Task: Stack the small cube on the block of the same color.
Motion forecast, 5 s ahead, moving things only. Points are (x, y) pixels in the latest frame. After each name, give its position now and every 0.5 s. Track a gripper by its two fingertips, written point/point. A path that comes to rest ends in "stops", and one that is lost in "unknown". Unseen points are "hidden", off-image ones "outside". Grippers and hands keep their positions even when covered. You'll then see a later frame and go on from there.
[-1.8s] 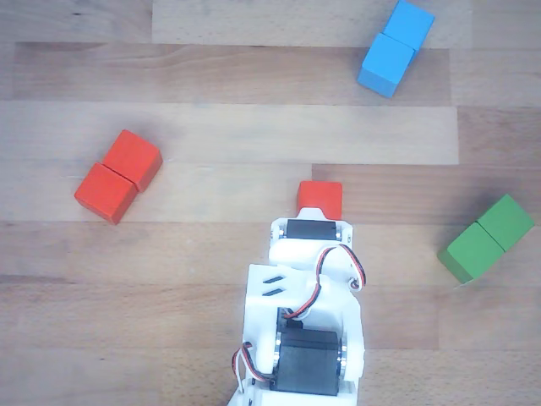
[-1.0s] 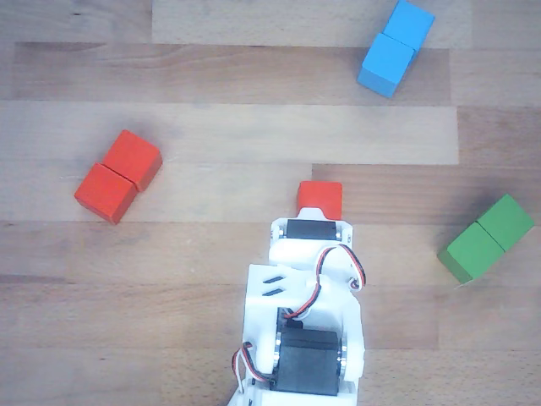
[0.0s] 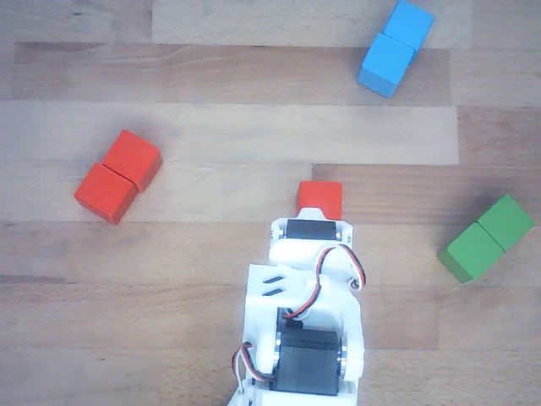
white robot gripper: (311, 211)/(311, 220) (311, 211)/(311, 220) (312, 208)/(312, 218) (313, 206)/(313, 215) (315, 199)/(315, 208) (321, 175)/(321, 185) (318, 166)/(317, 176) (310, 167)/(307, 177) (307, 168)/(302, 179) (331, 169)/(318, 185) (349, 158)/(322, 191)

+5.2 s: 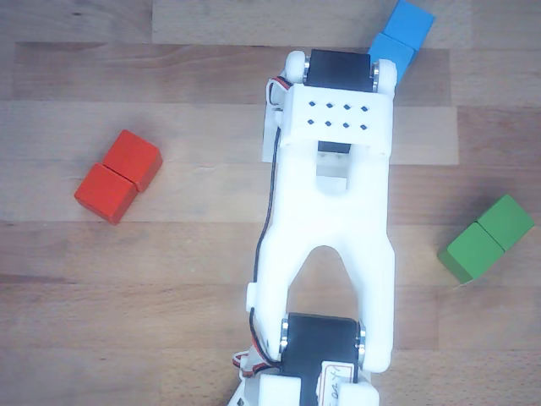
small red cube: hidden hidden hidden hidden (320, 206) (322, 217) (323, 206) (325, 175) hidden hidden hidden
white robot gripper: (355, 151)/(320, 194) (350, 150)/(312, 195) (347, 161)/(311, 208) (343, 172)/(309, 220) (340, 183)/(308, 232) (333, 196)/(308, 234) (334, 186)/(309, 223) (320, 151)/(296, 189) (236, 134)/(222, 175) (152, 117)/(148, 160) (95, 134)/(101, 177)

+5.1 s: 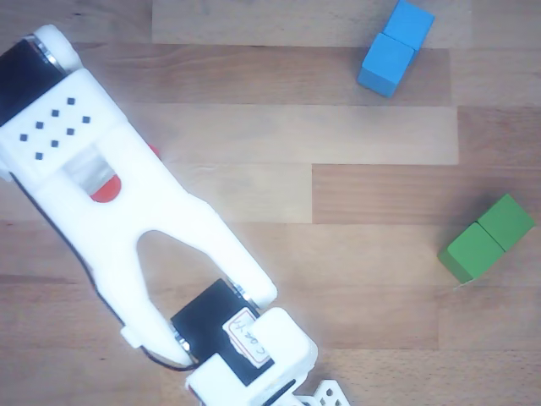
white robot gripper: (85, 139)/(93, 182) (95, 130)/(101, 173) (112, 127)/(117, 172) (115, 122)/(120, 176) (123, 108)/(126, 171) (215, 75)/(200, 135) (312, 70)/(287, 121) (313, 123)/(297, 158) (313, 176)/(307, 195) (309, 207)/(309, 217) (307, 208)/(307, 217)

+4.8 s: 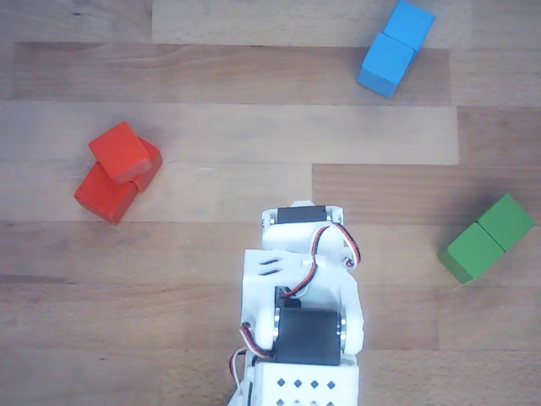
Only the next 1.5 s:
white robot gripper: (303, 206)/(303, 216) (311, 209)/(311, 219) stops

